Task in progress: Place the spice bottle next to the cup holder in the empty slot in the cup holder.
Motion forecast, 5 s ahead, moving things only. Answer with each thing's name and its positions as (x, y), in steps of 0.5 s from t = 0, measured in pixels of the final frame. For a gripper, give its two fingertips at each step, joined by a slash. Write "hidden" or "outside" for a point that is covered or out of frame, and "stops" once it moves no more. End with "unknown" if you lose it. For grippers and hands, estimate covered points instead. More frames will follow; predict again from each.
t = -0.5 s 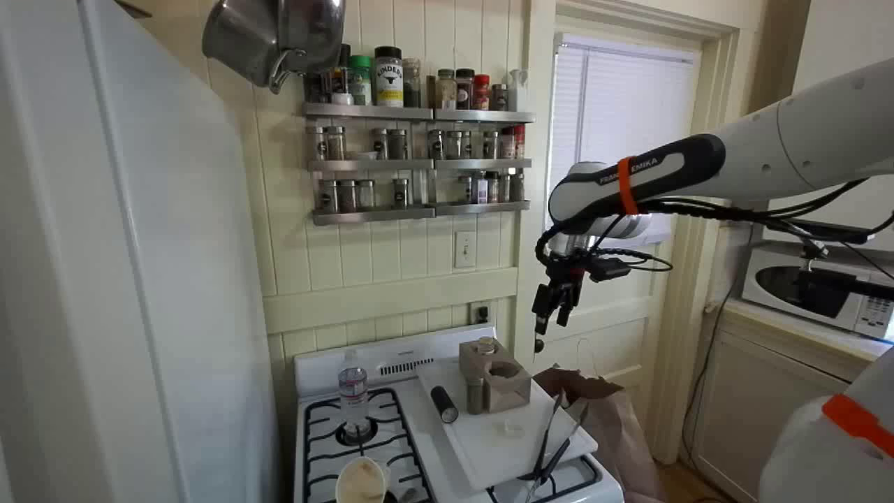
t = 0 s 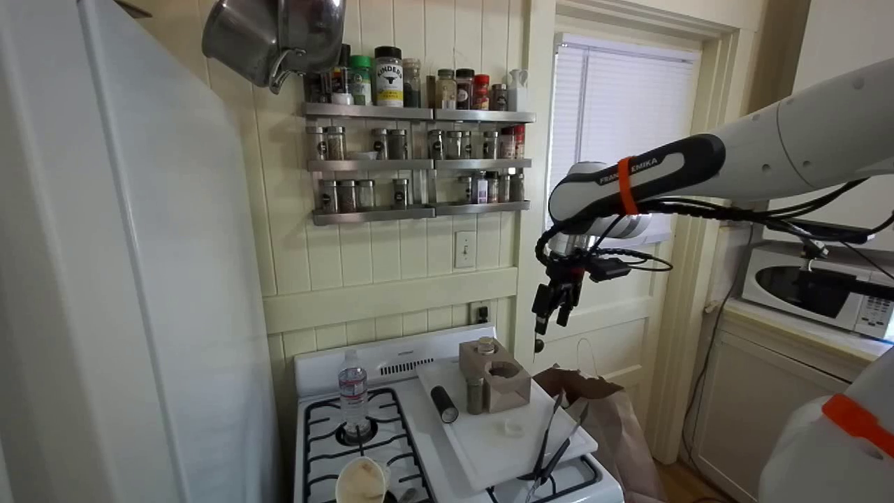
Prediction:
gripper: (561, 326)/(542, 334) (561, 326)/(542, 334) (561, 326)/(542, 334) (561, 326)/(542, 334) (547, 325)/(531, 336) (529, 343)/(526, 361) (531, 350)/(534, 368) (507, 342)/(518, 366) (497, 345)/(508, 370) (480, 356)/(491, 380) (474, 368)/(484, 390)

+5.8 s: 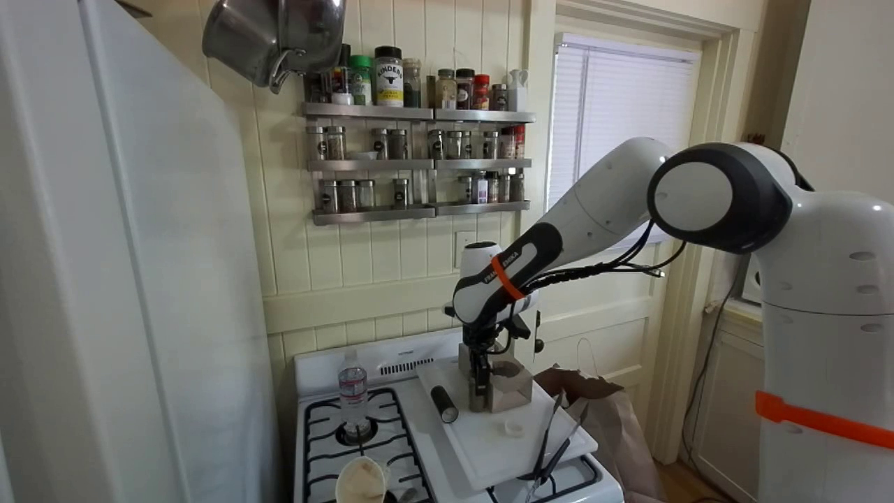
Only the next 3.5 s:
glass spice bottle with silver lid: (476, 394) (469, 371) (489, 344) (507, 343) (510, 350) (508, 355) (504, 366) (501, 375)
gripper: (476, 383)/(480, 395) (468, 369)/(472, 381) (487, 332)/(490, 345) (514, 340)/(514, 351) (515, 343)/(512, 353) (514, 351)/(511, 360) (510, 361)/(505, 371) (511, 351)/(503, 368)

